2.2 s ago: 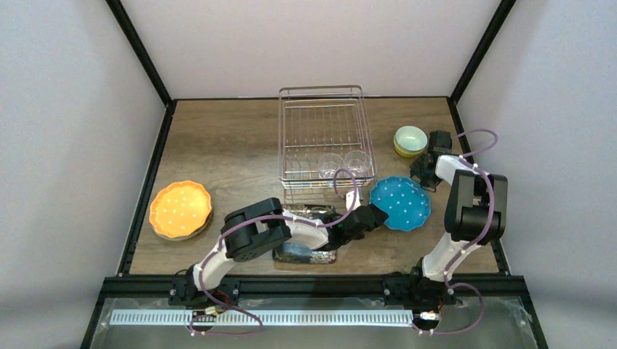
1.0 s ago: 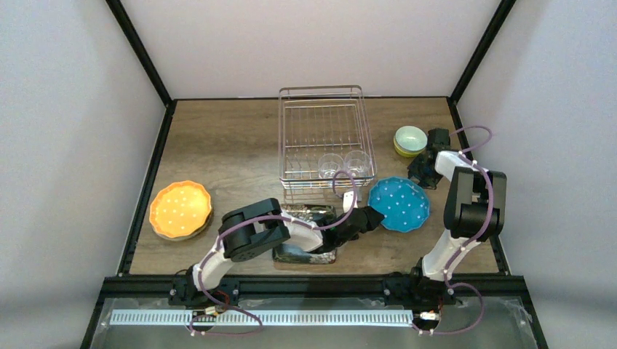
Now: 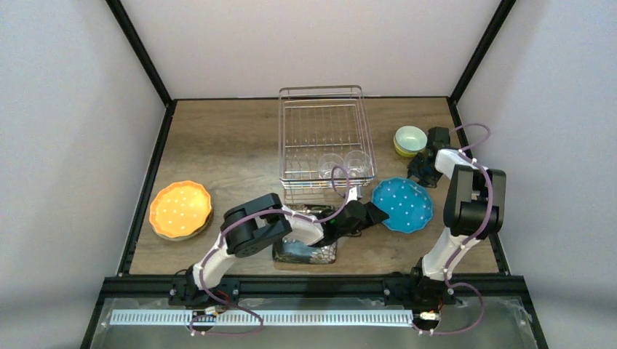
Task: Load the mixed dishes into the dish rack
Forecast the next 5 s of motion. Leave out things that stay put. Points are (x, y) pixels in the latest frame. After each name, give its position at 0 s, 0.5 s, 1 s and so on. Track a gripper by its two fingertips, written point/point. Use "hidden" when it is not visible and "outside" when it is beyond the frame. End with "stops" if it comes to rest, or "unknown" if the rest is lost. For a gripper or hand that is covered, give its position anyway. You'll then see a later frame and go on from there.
blue polka-dot plate: (402, 205) (405, 205) (406, 206) (406, 207) (407, 207) (404, 211) (396, 211) (401, 209) (358, 161) (305, 115) (286, 115)
left gripper: (390, 216)/(383, 221) (395, 215)/(388, 219) (398, 212)/(390, 217) (397, 212)/(391, 216) (395, 212)/(391, 216) (391, 215)/(389, 218) (385, 216)/(383, 220) (392, 220)/(394, 223) (352, 179)/(357, 180) (303, 132)/(308, 132) (285, 122)/(290, 123)
right gripper: (407, 175)/(414, 180) (407, 176)/(414, 181) (406, 176)/(413, 181) (405, 176)/(412, 181) (405, 176)/(412, 181) (405, 179)/(415, 185) (404, 174)/(414, 183) (412, 157)/(420, 166) (412, 148)/(419, 158) (405, 146)/(413, 155) (398, 144)/(406, 152)

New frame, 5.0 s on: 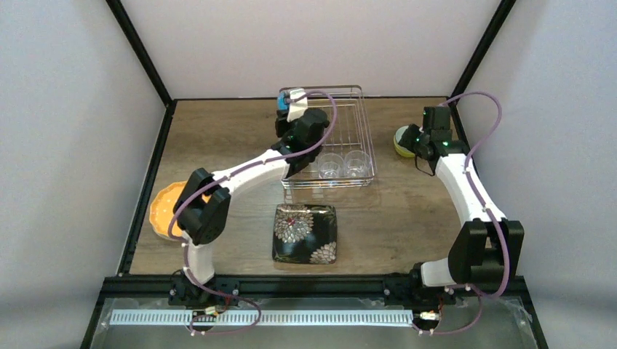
left gripper: (285, 122)/(290, 123) (279, 113)/(283, 113) (281, 113)/(285, 113) (284, 114)/(289, 114) (285, 114)/(290, 114) (286, 114)/(291, 114) (287, 114)/(292, 115) (284, 113)/(293, 115) (281, 111)/(293, 114) (269, 104)/(283, 108) (237, 122)/(252, 128)

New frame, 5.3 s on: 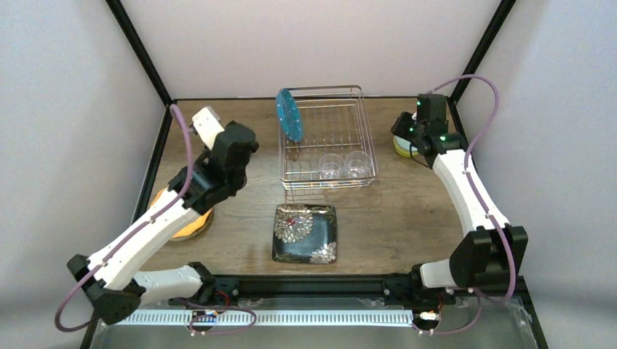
black square floral plate: (305, 233) (305, 233) (305, 233) (305, 233) (309, 233) (319, 232) (326, 231) stops
left gripper: (209, 159)/(225, 167) (239, 184)/(244, 194) (270, 208)/(263, 220) (276, 223)/(268, 235) (288, 223)/(279, 233) (301, 220)/(291, 231) (308, 220)/(298, 230) (314, 224)/(305, 231) (320, 228)/(311, 233) (322, 231)/(315, 233) (315, 230)/(310, 232)
right gripper: (390, 130)/(398, 139) (378, 153)/(384, 163) (366, 176)/(369, 186) (356, 187)/(359, 198) (351, 194)/(354, 205) (349, 206)/(353, 217) (351, 217)/(354, 228) (353, 220)/(356, 231) (353, 222)/(358, 232) (355, 223)/(360, 233) (355, 216)/(360, 227)

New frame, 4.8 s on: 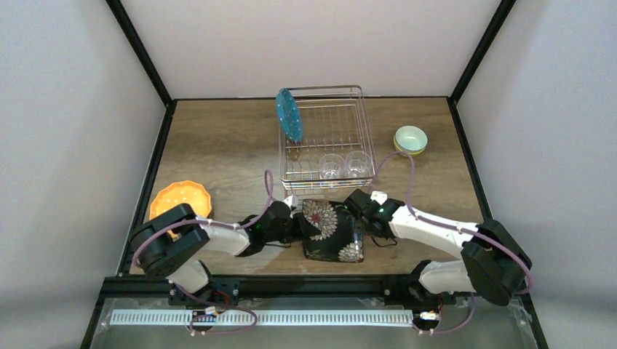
black square floral plate: (333, 230) (318, 226) (315, 194) (318, 146) (283, 102) (296, 105) (300, 100) (303, 100) (304, 105) (304, 112) (304, 114)
left gripper: (321, 231)/(315, 233) (307, 228)/(302, 231) (305, 204)/(304, 206) (311, 167)/(315, 168) (279, 121)/(283, 121) (288, 114)/(293, 115) (293, 103)/(298, 104) (297, 100)/(302, 101) (299, 103)/(303, 104) (300, 108)/(305, 109) (301, 110)/(306, 111)
right gripper: (357, 223)/(362, 233) (353, 206)/(357, 217) (355, 192)/(359, 202) (362, 178)/(366, 188) (365, 168)/(369, 177) (359, 165)/(362, 174) (359, 159)/(362, 169) stops

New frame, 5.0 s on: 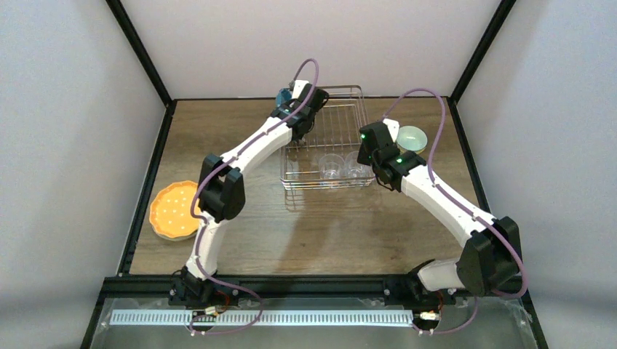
left gripper: (301, 110)/(306, 111) (300, 110)/(308, 112) (293, 106)/(305, 109) (289, 102)/(302, 106) (287, 98)/(302, 102) (250, 88)/(265, 92) (210, 153)/(226, 159) (192, 206)/(207, 213) (193, 212)/(206, 219) (197, 200)/(200, 213) (209, 194)/(205, 208)
right gripper: (358, 156)/(362, 166) (356, 157)/(360, 167) (355, 157)/(359, 167) (355, 157)/(359, 167) (355, 157)/(359, 167) (353, 148)/(357, 158) (322, 145)/(325, 156) (276, 166)/(282, 177) (269, 174)/(277, 185) stops

